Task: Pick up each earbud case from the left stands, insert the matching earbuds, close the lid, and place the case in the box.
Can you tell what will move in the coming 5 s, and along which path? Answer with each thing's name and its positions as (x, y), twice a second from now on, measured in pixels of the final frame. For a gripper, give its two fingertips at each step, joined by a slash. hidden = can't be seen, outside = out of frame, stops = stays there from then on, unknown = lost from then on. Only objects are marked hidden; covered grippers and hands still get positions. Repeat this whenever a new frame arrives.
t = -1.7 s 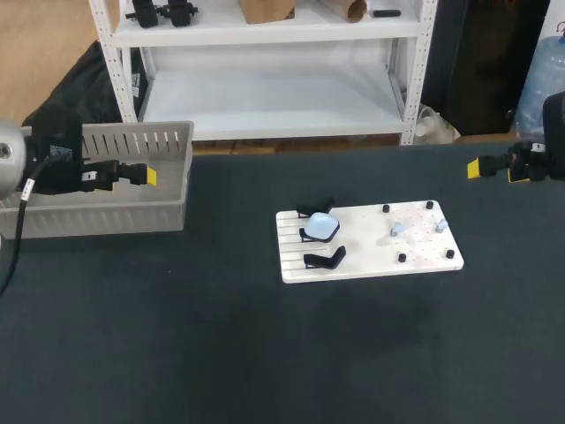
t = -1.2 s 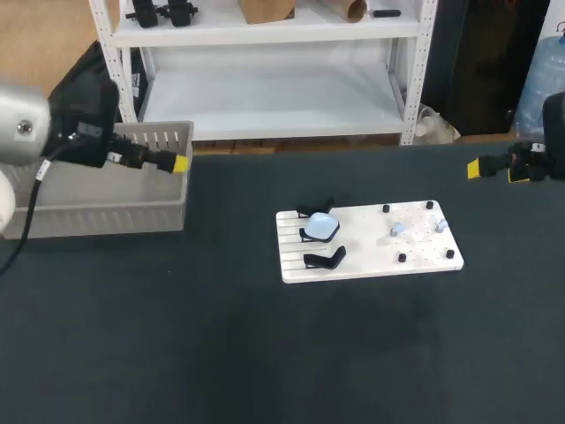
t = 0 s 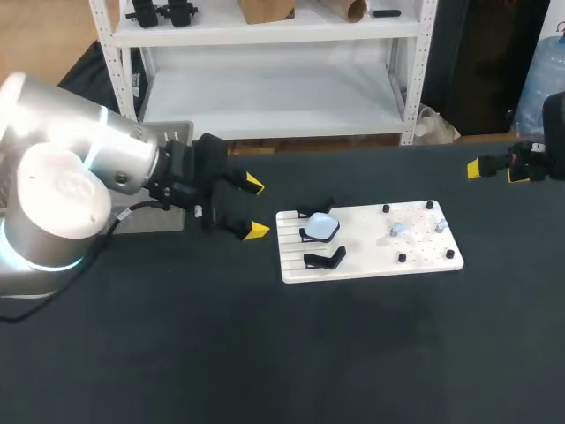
light blue earbud case: (321, 226) (321, 226) (321, 226) (321, 226) (321, 226) (321, 226) (321, 226) (321, 226) (322, 226) (321, 218) (320, 204)
robot's left gripper: (261, 191)/(265, 230) (278, 199)/(279, 238) (296, 211)/(296, 241) (305, 213)/(306, 241) (310, 218)/(311, 240) (312, 220)/(314, 239) (314, 220)/(316, 237) (317, 221)/(318, 237) (318, 225)/(319, 234) (317, 216)/(318, 225) (318, 199)/(318, 210)

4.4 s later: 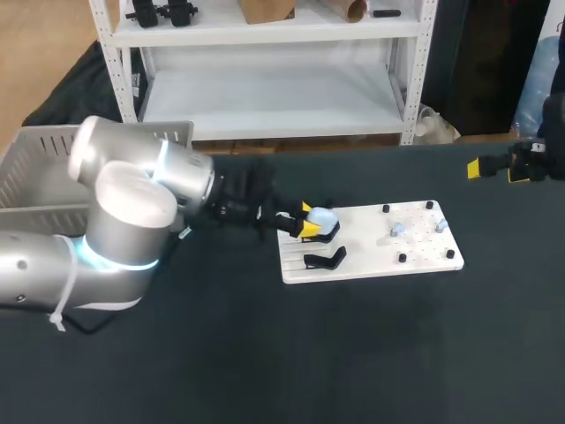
light blue earbud case: (321, 221) (320, 205) (316, 201) (327, 201) (335, 201) stops
robot's left gripper: (318, 220)/(318, 229) (318, 203)/(318, 214) (314, 198)/(314, 209) (317, 200)/(318, 211) (335, 200)/(335, 210) stops
robot's right gripper: (472, 173)/(510, 177) (472, 173)/(510, 177) (472, 173)/(510, 177) (466, 176)/(504, 180) (445, 203)/(480, 191) (409, 214)/(446, 201) (372, 215)/(411, 204) (345, 217)/(385, 206) (341, 217)/(382, 206) (339, 214)/(380, 204) (340, 212)/(381, 202)

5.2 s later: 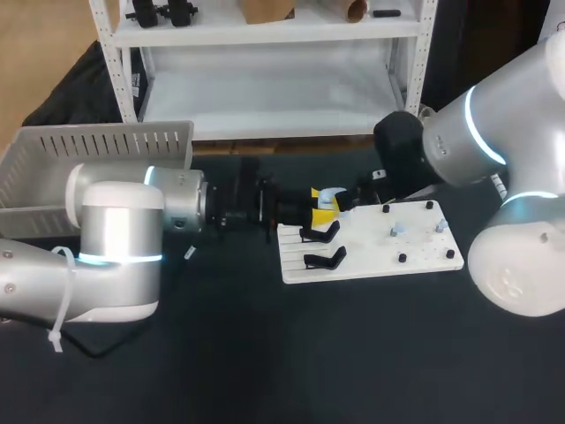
robot's right gripper: (339, 208)/(380, 199) (345, 185)/(387, 174) (418, 196)/(459, 175) (433, 223)/(475, 200) (433, 225)/(458, 214) (438, 226)/(457, 218) (440, 229)/(456, 222) (440, 230)/(454, 224) (443, 229)/(451, 226) (443, 216)/(452, 213) (413, 204)/(422, 199)

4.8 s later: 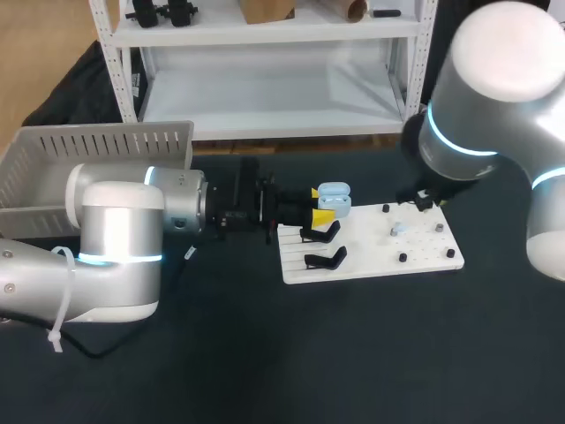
light blue earbud: hidden hidden (373, 193) (363, 194) (358, 196) (346, 193) (337, 191) (335, 191) (336, 193) (337, 196) (338, 198)
robot's right gripper: (428, 206)/(437, 203) (386, 202)/(396, 197) (377, 200)/(387, 196) (360, 204)/(370, 204) (360, 200)/(370, 202) (348, 184)/(356, 188) (340, 189)/(348, 193) (338, 191)/(346, 195) (340, 193)/(348, 196) stops

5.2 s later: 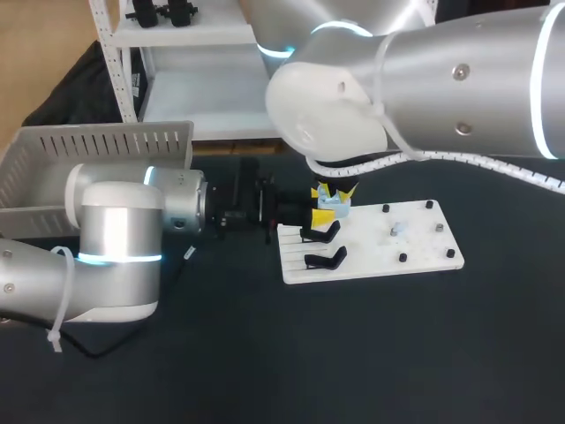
light blue earbud: (398, 229) (398, 229) (398, 229) (398, 229) (398, 229) (398, 229) (398, 229) (398, 229) (398, 229) (405, 220) (410, 190)
robot's right gripper: (338, 196)/(346, 200) (331, 177)/(345, 184) (386, 171)/(408, 176) (408, 203)/(427, 208) (403, 219)/(423, 226) (398, 222)/(418, 229) (397, 226)/(413, 233) (396, 228)/(411, 235) (398, 228)/(406, 232) (402, 219)/(410, 223) (413, 190)/(423, 193)

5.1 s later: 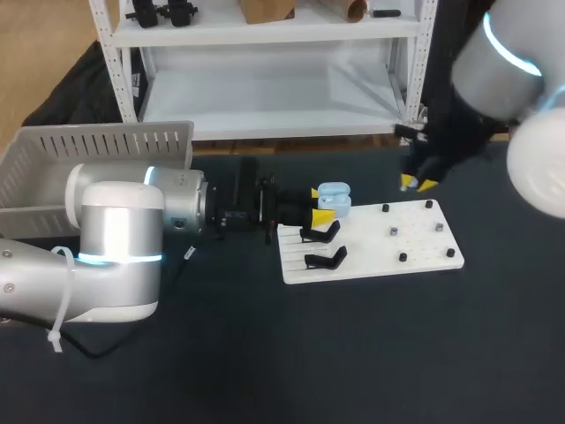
light blue earbud: (411, 184) (364, 178) (352, 180) (339, 185) (329, 189) (329, 192) (329, 193) stops
robot's right gripper: (407, 183)/(417, 185) (362, 178)/(372, 180) (351, 181)/(361, 182) (332, 184)/(342, 184) (326, 189)/(336, 190) (326, 192)/(336, 193) (324, 194)/(334, 195) (325, 193)/(335, 193) (326, 192)/(336, 193) (326, 193)/(335, 194) (327, 198)/(336, 198)

